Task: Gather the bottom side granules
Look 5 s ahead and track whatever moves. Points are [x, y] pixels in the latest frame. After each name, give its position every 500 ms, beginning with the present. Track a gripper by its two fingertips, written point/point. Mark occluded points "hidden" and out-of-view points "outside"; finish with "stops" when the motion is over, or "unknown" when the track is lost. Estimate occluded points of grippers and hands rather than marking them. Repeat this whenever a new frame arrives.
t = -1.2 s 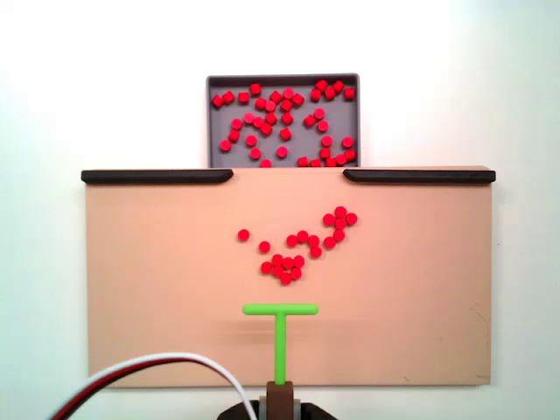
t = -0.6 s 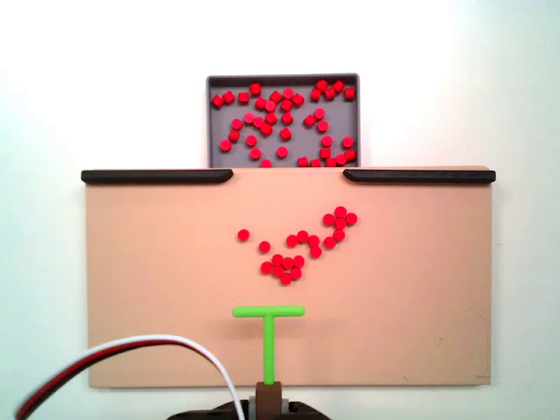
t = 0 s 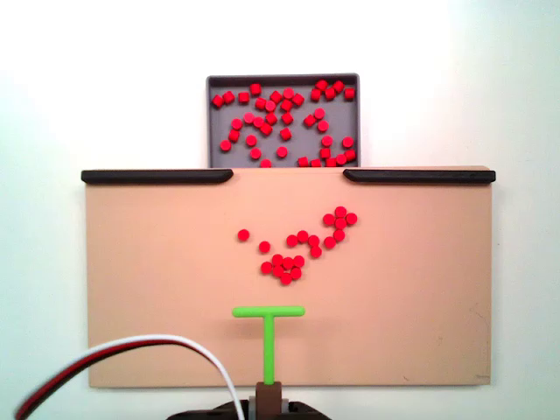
green T-shaped pusher with brown handle: [269, 360] [269, 360] [269, 360] [269, 360] [278, 356] [293, 362] [291, 356] [287, 349] [287, 330] [286, 301] [285, 294]
red granule: [264, 248] [264, 248] [264, 248] [264, 248] [264, 248] [264, 248] [264, 248] [264, 248] [264, 248] [262, 233] [259, 222]
red granule: [277, 260] [277, 260] [277, 260] [277, 260] [277, 260] [277, 260] [277, 260] [277, 260] [276, 255] [273, 235] [271, 222]
red granule: [288, 263] [288, 263] [288, 263] [288, 263] [288, 263] [288, 263] [288, 263] [288, 263] [288, 257] [284, 235] [281, 222]
red granule: [299, 262] [299, 262] [299, 262] [299, 262] [299, 262] [299, 262] [299, 262] [299, 262] [300, 256] [305, 240] [308, 231]
red granule: [266, 268] [266, 268] [266, 268] [266, 268] [266, 268] [266, 268] [266, 268] [266, 268] [265, 265] [264, 246] [264, 232]
red granule: [277, 271] [277, 271] [277, 271] [277, 271] [277, 271] [277, 271] [277, 271] [277, 271] [277, 266] [275, 246] [275, 232]
red granule: [285, 279] [285, 279] [285, 279] [285, 279] [285, 279] [285, 279] [285, 279] [285, 279] [286, 269] [286, 245] [286, 231]
red granule: [296, 274] [296, 274] [296, 274] [296, 274] [296, 274] [296, 274] [296, 274] [296, 274] [297, 267] [297, 245] [297, 231]
red granule: [292, 241] [292, 241] [292, 241] [292, 241] [292, 241] [292, 241] [292, 241] [292, 241] [292, 241] [293, 230] [293, 221]
red granule: [303, 236] [303, 236] [303, 236] [303, 236] [303, 236] [303, 236] [303, 236] [303, 236] [303, 236] [306, 228] [308, 220]
red granule: [313, 241] [313, 241] [313, 241] [313, 241] [313, 241] [313, 241] [313, 241] [313, 241] [313, 241] [316, 232] [319, 226]
red granule: [316, 252] [316, 252] [316, 252] [316, 252] [316, 252] [316, 252] [316, 252] [316, 252] [316, 252] [319, 244] [323, 236]
black robot gripper: [255, 398]/[283, 400] [255, 398]/[283, 400] [255, 398]/[283, 400] [255, 398]/[284, 400] [266, 393]/[294, 393] [281, 395]/[306, 394] [280, 388]/[305, 388] [277, 380]/[301, 381] [276, 360]/[300, 361] [275, 331]/[300, 331] [273, 323]/[298, 324]

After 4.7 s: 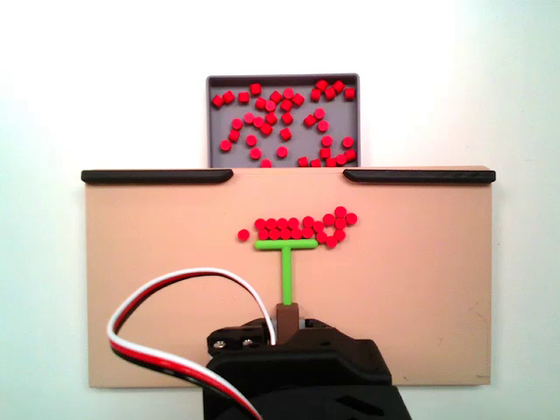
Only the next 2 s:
green T-shaped pusher with brown handle: [286, 290] [285, 297] [280, 318] [280, 341] [281, 341]
black robot gripper: [275, 319]/[299, 319] [272, 326]/[297, 327] [263, 352]/[291, 354] [263, 378]/[293, 379] [264, 376]/[293, 378]

